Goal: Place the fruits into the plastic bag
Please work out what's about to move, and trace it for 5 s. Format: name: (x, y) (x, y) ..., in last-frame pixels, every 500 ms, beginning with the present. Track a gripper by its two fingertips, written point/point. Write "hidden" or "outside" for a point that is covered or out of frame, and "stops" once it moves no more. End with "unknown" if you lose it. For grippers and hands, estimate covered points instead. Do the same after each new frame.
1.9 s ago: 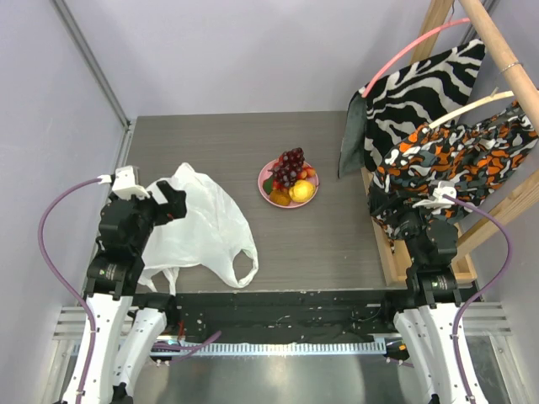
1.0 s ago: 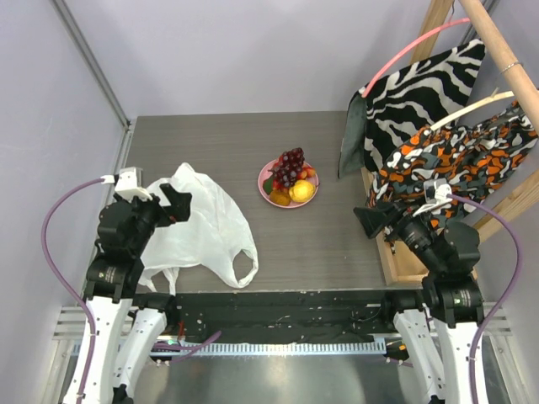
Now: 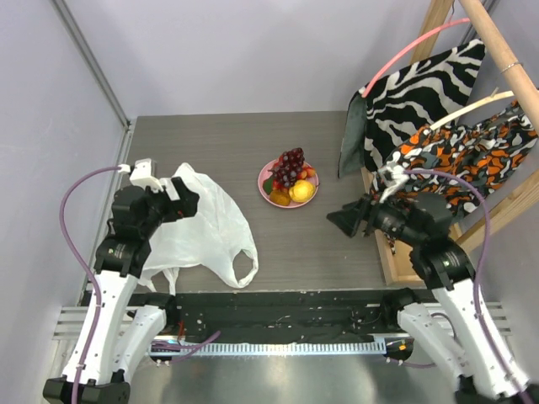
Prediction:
white plastic bag: (195, 226) (195, 226) (195, 226) (195, 226) (188, 215) (204, 188) (219, 167) (226, 157) stops
robot's left gripper: (167, 199)/(197, 194) (164, 202)/(194, 196) (152, 205)/(183, 195) (152, 205)/(183, 195) (148, 203)/(180, 195) (137, 186)/(172, 183) (160, 193)/(189, 189) (169, 208)/(194, 195) (181, 220)/(202, 206) (183, 214)/(197, 203) (192, 204)/(192, 204)
robot's right gripper: (327, 214)/(341, 207) (252, 265)/(267, 247) (235, 291)/(245, 271) (229, 291)/(237, 275) (223, 266)/(223, 266) (225, 185)/(225, 185) (221, 159)/(221, 159) (226, 147)/(226, 147) stops

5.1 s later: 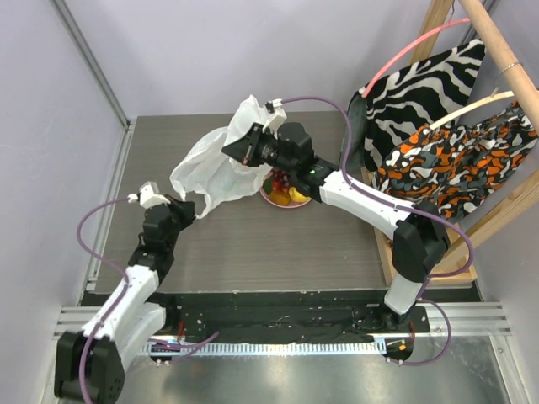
white plastic bag: (222, 158) (201, 160) (206, 165) (223, 180) (224, 189) (224, 194) (219, 184) (204, 187) (199, 186) (199, 182) (199, 180)
robot's left gripper: (190, 201)/(190, 201) (152, 165)/(153, 164) (168, 186)/(168, 186) (179, 187)/(180, 187) (183, 183)/(183, 183) (189, 184)/(190, 184) (200, 183)/(201, 183) (174, 177)/(174, 177) (170, 184)/(170, 184) stops
robot's right gripper: (225, 149)/(225, 149) (234, 143)/(234, 143) (231, 142)/(246, 141) (271, 122)/(296, 120) (206, 188)/(221, 179) (211, 191)/(229, 185) (224, 167)/(248, 162) (216, 183)/(232, 172) (259, 153)/(282, 149) (283, 154)/(307, 154) (285, 156)/(307, 156)

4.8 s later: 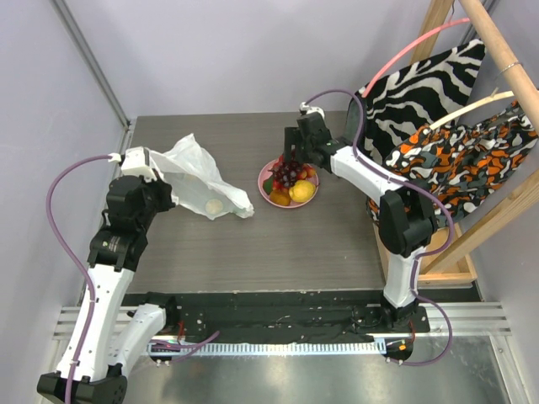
bunch of dark red grapes: (289, 167) (289, 167) (289, 167) (289, 167) (289, 167) (289, 167) (289, 165) (290, 160) (291, 156) (274, 169) (235, 203)
robot's right gripper: (286, 156)/(309, 156) (284, 159)/(306, 159) (283, 161)/(303, 162) (287, 161)/(298, 161) (290, 161)/(297, 162) (291, 160)/(297, 160) (293, 155)/(297, 156) (293, 151)/(298, 152) (296, 146)/(300, 147) (281, 157)/(285, 157) (234, 196)/(236, 194)

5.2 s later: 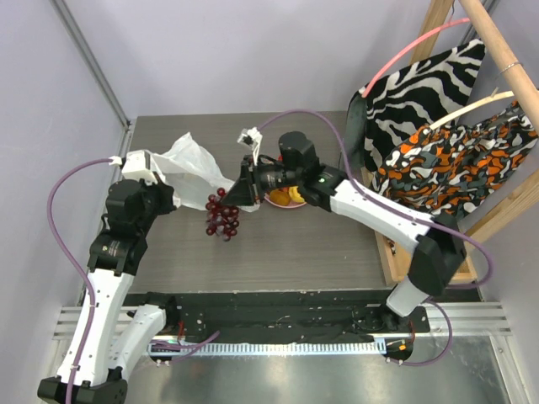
white plastic bag: (199, 178) (204, 177) (209, 177) (217, 183) (213, 191) (211, 195) (212, 197) (210, 195) (209, 197) (205, 198) (197, 201)
bunch of dark red grapes: (221, 215) (212, 198) (213, 185) (213, 190) hidden hidden (232, 197) (232, 197) (232, 199) (228, 202) (225, 207)
robot's left gripper: (170, 187)/(171, 187) (173, 187)/(173, 187) (191, 195)/(192, 195) (207, 192)/(207, 192) (209, 164)/(209, 164) (190, 167)/(190, 167) (186, 170)/(187, 170) (180, 175)/(181, 175) (169, 178)/(170, 178) (149, 180)/(150, 180) (127, 186)/(128, 186)
robot's right gripper: (224, 201)/(225, 199) (205, 201)/(206, 199) (211, 173)/(213, 173) (206, 181)/(208, 180) (210, 199)/(213, 198) (228, 198)/(231, 197) (215, 205)/(235, 198) (205, 189)/(227, 181) (211, 180)/(233, 172) (218, 175)/(236, 164) (269, 142)/(293, 140)

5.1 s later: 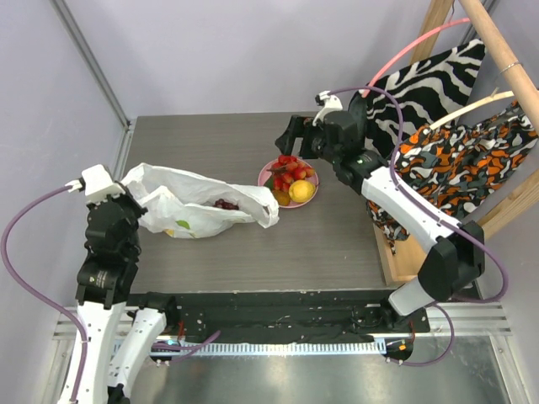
white plastic bag: (195, 202) (197, 201) (199, 200) (201, 201) (201, 201) (202, 201) (202, 201) (202, 201) (204, 201) (209, 204) (209, 204)
yellow lemon: (302, 191) (302, 191) (302, 191) (302, 191) (302, 191) (302, 191) (303, 186) (305, 179) (297, 168) (245, 189) (218, 201)
robot's left gripper: (124, 187)/(125, 187) (128, 190)/(129, 189) (132, 190)/(133, 190) (134, 190)/(135, 189) (136, 189)/(137, 189) (137, 189)/(138, 189) (138, 189)/(139, 189) (138, 189)/(139, 189) (147, 188)/(148, 188) (165, 188)/(166, 188) (164, 188)/(164, 188)
robot's right gripper: (277, 143)/(302, 143) (288, 173)/(313, 171) (290, 186)/(316, 183) (292, 191)/(316, 187) (292, 192)/(314, 189) (292, 192)/(313, 189) (295, 188)/(317, 185) (298, 180)/(321, 178) (292, 170)/(314, 166) (240, 190)/(255, 174) (214, 215)/(229, 204)

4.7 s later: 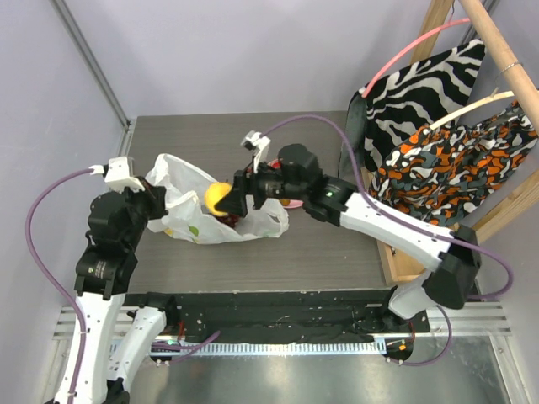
white plastic bag: (209, 204) (209, 204) (209, 204) (208, 203) (208, 203) (209, 204) (213, 205) (209, 208) (202, 213) (197, 215) (197, 215)
bunch of dark red grapes: (226, 216) (226, 217) (226, 218) (227, 220) (229, 222) (231, 223) (230, 224) (227, 225) (224, 226) stops
yellow lemon: (219, 199) (216, 203) (213, 207) hidden hidden hidden (205, 214) (202, 214) (198, 214) stops
robot's left gripper: (163, 187)/(164, 187) (165, 191)/(166, 191) (166, 192)/(167, 192) (168, 192)/(169, 192) (169, 193)/(169, 193) (169, 193)/(170, 193) (169, 195)/(169, 194) (162, 197)/(162, 197) (141, 203)/(141, 202) (129, 203)/(130, 203) (130, 203)/(131, 203)
robot's right gripper: (218, 205)/(231, 191) (217, 202)/(235, 191) (209, 198)/(229, 188) (193, 215)/(213, 204) (188, 214)/(211, 202) (187, 216)/(211, 203) (192, 204)/(215, 193) (202, 201)/(221, 190) (235, 173)/(253, 164) (272, 176)/(295, 173) (274, 194)/(293, 190)

